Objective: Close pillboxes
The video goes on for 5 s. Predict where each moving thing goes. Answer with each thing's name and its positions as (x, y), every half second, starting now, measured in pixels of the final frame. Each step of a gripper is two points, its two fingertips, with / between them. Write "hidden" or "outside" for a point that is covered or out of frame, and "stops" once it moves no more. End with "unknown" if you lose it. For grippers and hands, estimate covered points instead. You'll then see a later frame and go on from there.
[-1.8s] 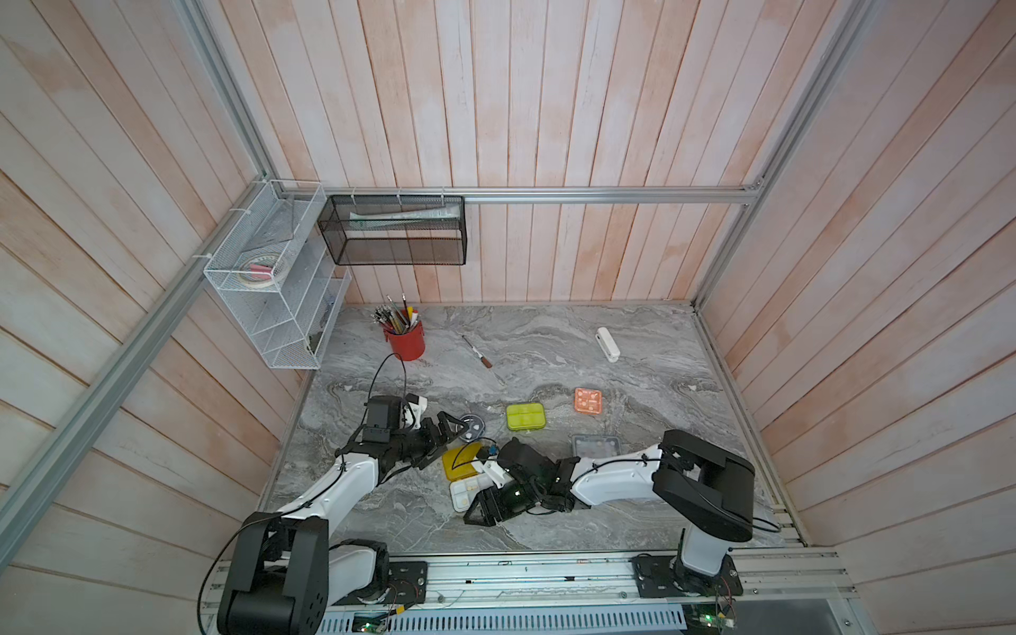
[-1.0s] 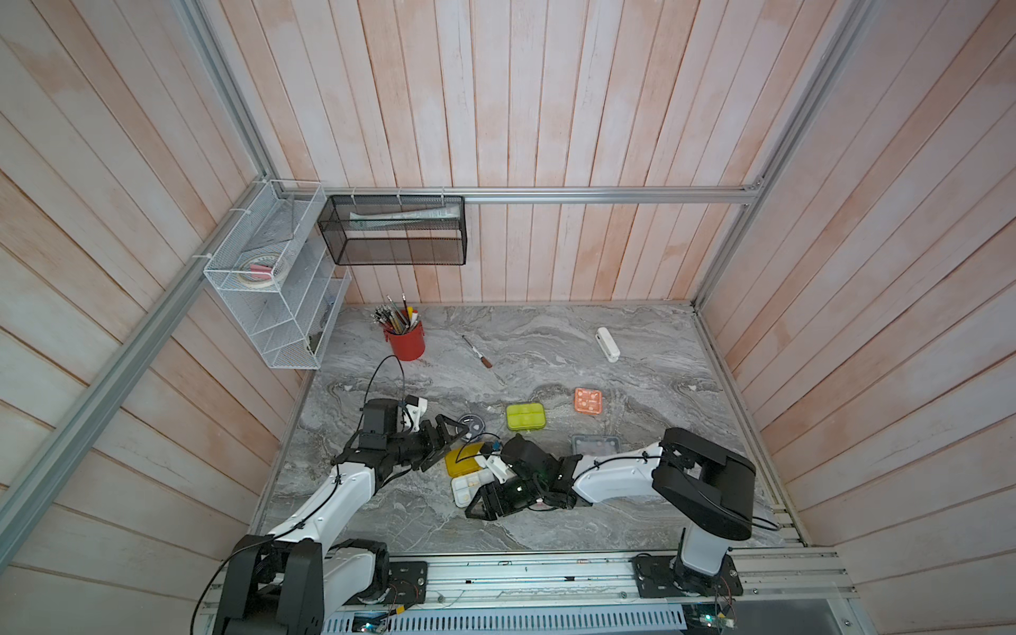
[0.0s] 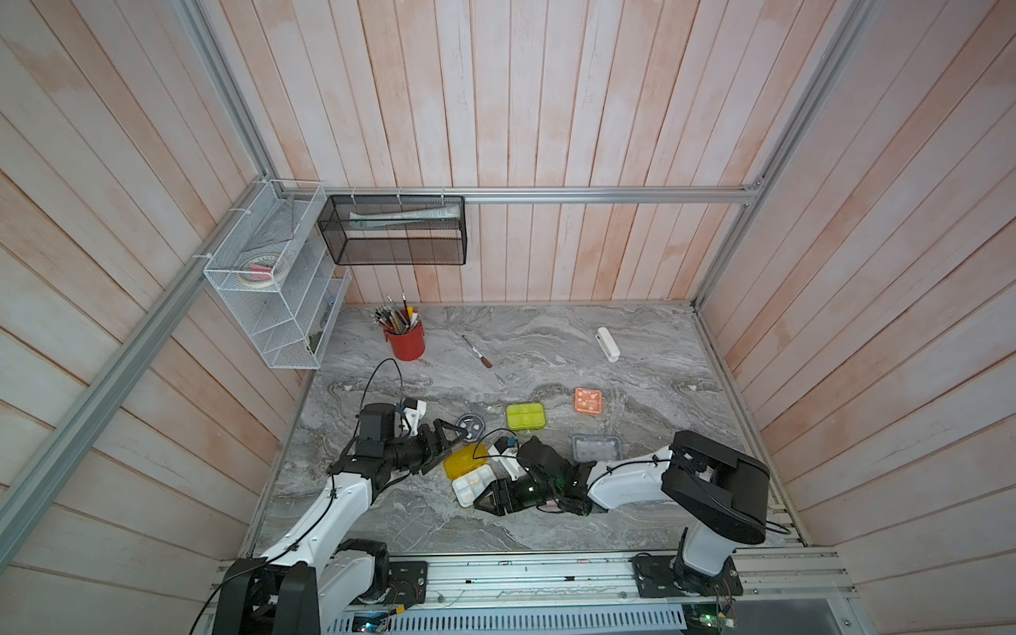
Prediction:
robot's left gripper: (451, 450)/(467, 433) (457, 460)/(472, 443) (463, 465)/(478, 448) (464, 464)/(478, 447) (444, 467)/(467, 445) (443, 500)/(464, 470) (455, 494)/(473, 464) (459, 481)/(478, 453) (459, 476)/(479, 450) (453, 469)/(474, 446) (451, 472)/(472, 450)
robot's right gripper: (475, 505)/(490, 500) (475, 503)/(491, 499) (475, 503)/(491, 499) (475, 502)/(490, 498) (478, 493)/(494, 488) (494, 460)/(511, 457) (487, 466)/(503, 463) (481, 471)/(498, 468) (483, 474)/(500, 472) (485, 467)/(503, 464) (489, 460)/(506, 458)

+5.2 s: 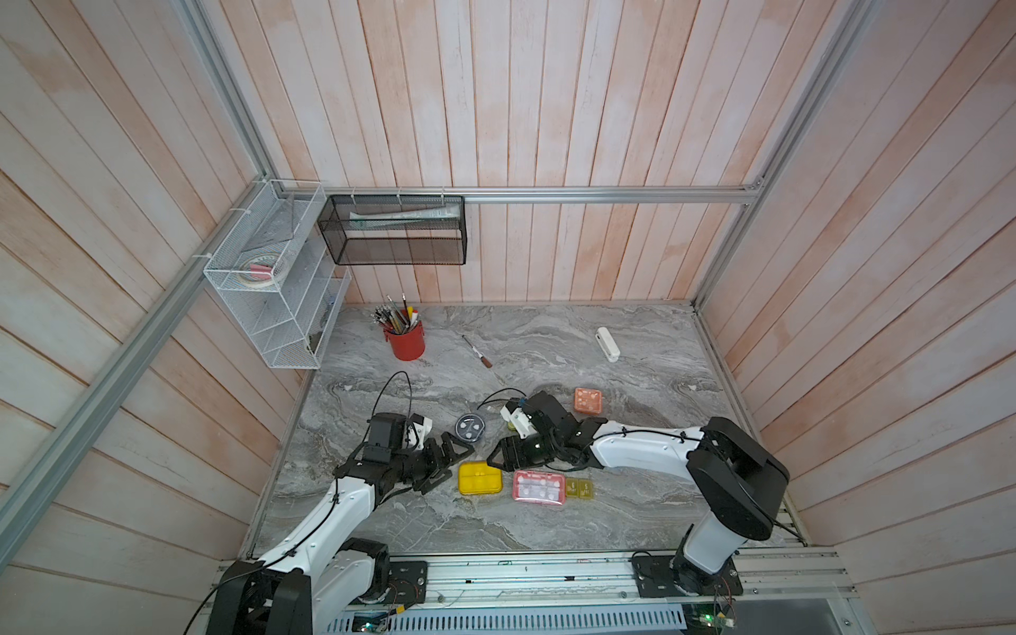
robot's left gripper: (452, 473)/(473, 450) (455, 479)/(474, 460) stops

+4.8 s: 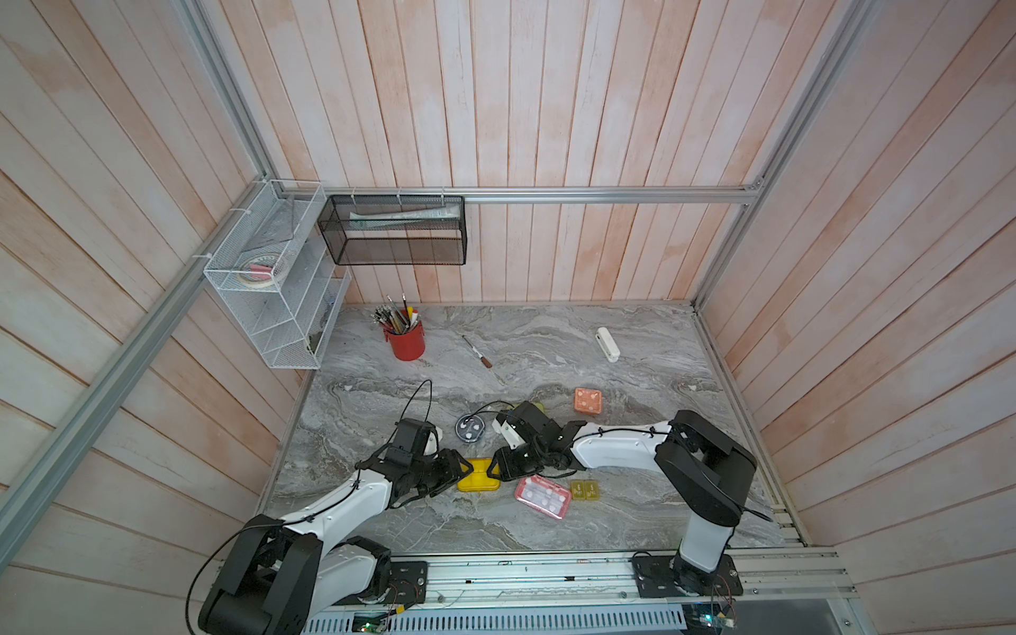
robot's left gripper: (456, 480)/(472, 470) (457, 474)/(471, 466) (457, 469)/(475, 461) (458, 465)/(472, 460) (460, 459)/(473, 455) (445, 471)/(465, 464) (447, 485)/(467, 472) (458, 506)/(480, 492) (453, 499)/(472, 488) (452, 492)/(470, 483) (459, 486)/(476, 479)

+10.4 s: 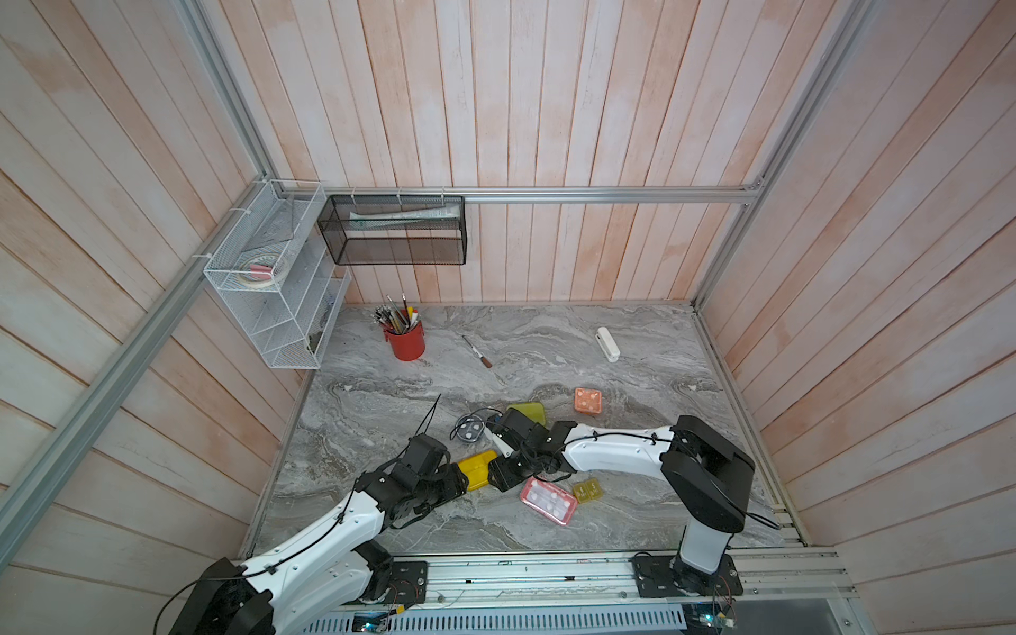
robot's left gripper: (445, 493)/(467, 482) (449, 466)/(472, 454) (441, 446)/(467, 434) (434, 437)/(462, 427) (428, 432)/(456, 424) (413, 427)/(446, 418) (402, 407)/(440, 397) (374, 389)/(415, 374) (364, 385)/(405, 370) (365, 369)/(409, 362) (379, 371)/(419, 368)
robot's right gripper: (489, 481)/(508, 470) (493, 452)/(514, 440) (534, 424)/(556, 416) (563, 419)/(586, 411) (576, 410)/(603, 401) (586, 404)/(619, 397) (626, 373)/(660, 376) (657, 371)/(692, 380) (651, 385)/(685, 388) (646, 380)/(678, 382) (647, 376)/(680, 378)

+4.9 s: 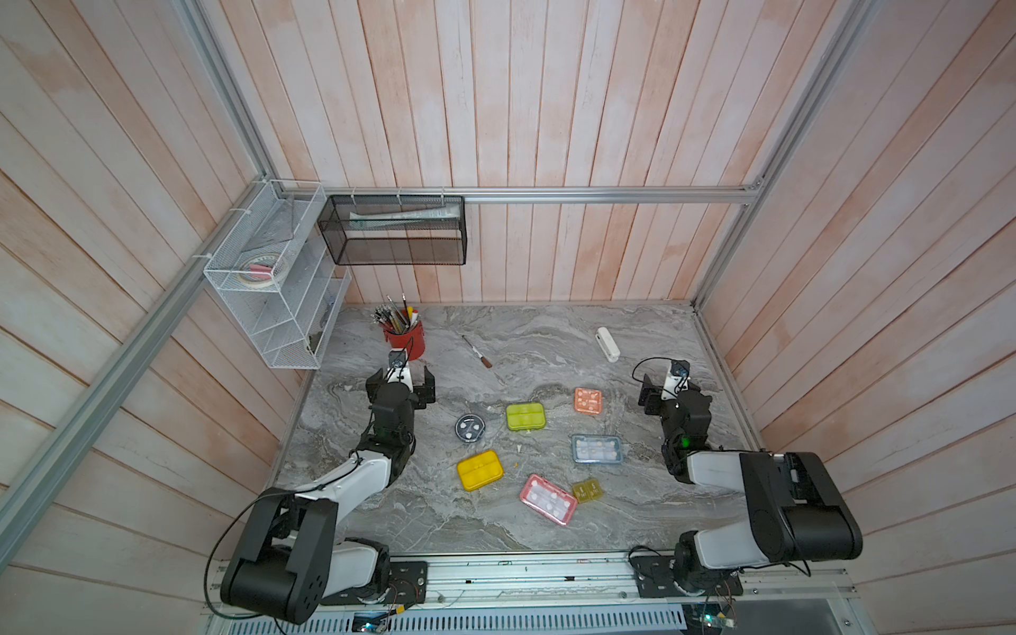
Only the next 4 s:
robot's left gripper: (383, 370)/(423, 368) (375, 374)/(415, 372) (371, 379)/(411, 374) stops
robot's right gripper: (646, 376)/(678, 378) (647, 376)/(679, 378) (650, 376)/(683, 379) (652, 376)/(685, 379) (648, 378)/(681, 380) (651, 398)/(684, 399) (654, 393)/(689, 396) (650, 380)/(687, 383) (648, 380)/(688, 384)

